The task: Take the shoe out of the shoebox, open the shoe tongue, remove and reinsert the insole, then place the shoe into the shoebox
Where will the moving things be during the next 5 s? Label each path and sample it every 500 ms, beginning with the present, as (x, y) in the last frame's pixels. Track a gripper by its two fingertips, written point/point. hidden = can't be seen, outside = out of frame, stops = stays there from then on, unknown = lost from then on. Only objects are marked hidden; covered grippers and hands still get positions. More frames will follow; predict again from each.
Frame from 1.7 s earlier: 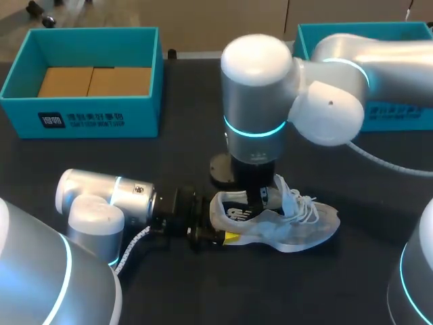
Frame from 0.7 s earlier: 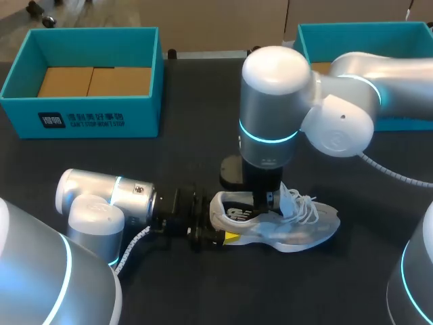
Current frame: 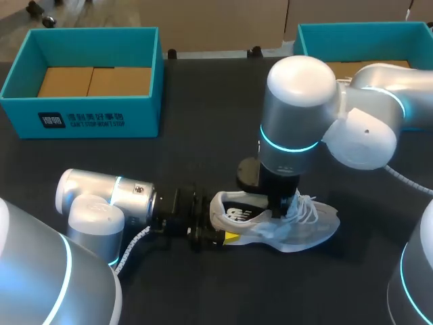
robot's right gripper: (272, 215)/(272, 211) (272, 219)/(273, 206) (266, 225)/(267, 211) (269, 229)/(269, 228) (272, 225)/(272, 225) (272, 217)/(272, 214) (269, 225)/(270, 212) (268, 231)/(269, 224) (268, 228)/(269, 227) (274, 215)/(274, 214) (277, 209)/(277, 207)

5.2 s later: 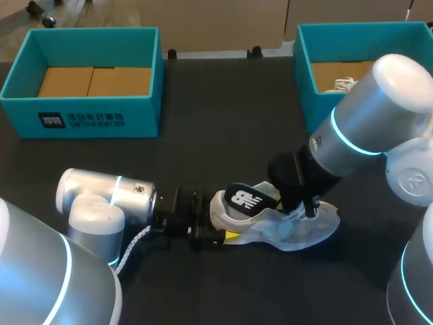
robot's right gripper: (280, 208)/(279, 207) (279, 206)/(279, 204) (268, 205)/(264, 194) (264, 194)/(259, 183) (251, 195)/(249, 190) (251, 186)/(251, 186) (255, 180)/(255, 180) (252, 180)/(251, 179) (251, 187)/(247, 180) (249, 190)/(244, 184) (251, 194)/(244, 188)

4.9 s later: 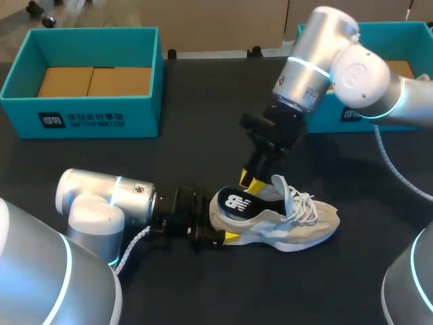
black insole with white logo: (271, 213) (271, 213) (271, 213) (270, 213) (268, 212) (266, 212) (262, 211) (259, 209) (259, 209) (254, 205) (246, 198)
robot's right gripper: (251, 194)/(245, 188) (248, 198)/(241, 192) (249, 200)/(242, 195) (246, 200)/(240, 195) (247, 205)/(241, 200) (246, 207)/(245, 206) (235, 201)/(235, 201) (240, 204)/(234, 199) (242, 212)/(236, 206) (239, 211)/(236, 210) (231, 197)/(231, 197)

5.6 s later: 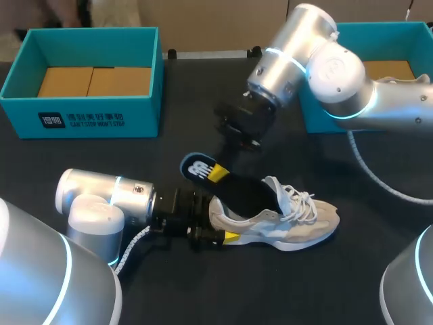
black insole with white logo: (236, 190) (231, 166) (220, 150) (235, 131) (257, 109) (284, 99) (295, 99) (305, 104) (311, 110) (317, 116) (317, 117)
robot's right gripper: (211, 182)/(211, 181) (209, 157)/(209, 156) (201, 143)/(201, 143) (214, 122)/(213, 122) (228, 106)/(227, 105) (268, 88)/(267, 87) (274, 84)/(273, 83) (286, 89)/(285, 88) (293, 92)/(293, 91) (301, 99)/(300, 98) (301, 100)/(301, 99)

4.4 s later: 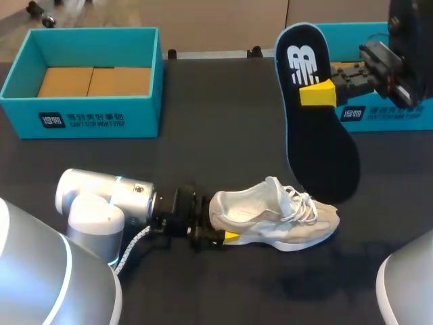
beige and white sneaker: (273, 219) (267, 219) (262, 219) (257, 219) stops
robot's left gripper: (240, 208)/(239, 235) (237, 208)/(237, 236) (227, 206)/(221, 234) (229, 204)/(223, 234) (219, 197)/(210, 227) (213, 189)/(199, 220) (206, 191)/(193, 221) (206, 189)/(192, 220) (206, 187)/(200, 219) (209, 181)/(204, 214) (230, 170)/(227, 203)

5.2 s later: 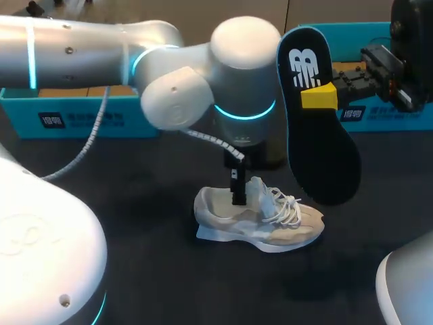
beige and white sneaker: (257, 219) (257, 219) (257, 218) (257, 217) (256, 215) (256, 216) (256, 216) (256, 216) (256, 214) (257, 211) (259, 209)
robot's left gripper: (238, 171)/(237, 203) (250, 177)/(251, 206) (249, 187)/(249, 201) (248, 186)/(248, 200) (250, 184)/(249, 198) (252, 175)/(250, 204) (242, 178)/(240, 207) (245, 185)/(245, 206) (247, 193)/(247, 195) (248, 191)/(248, 193) (248, 187)/(248, 189)

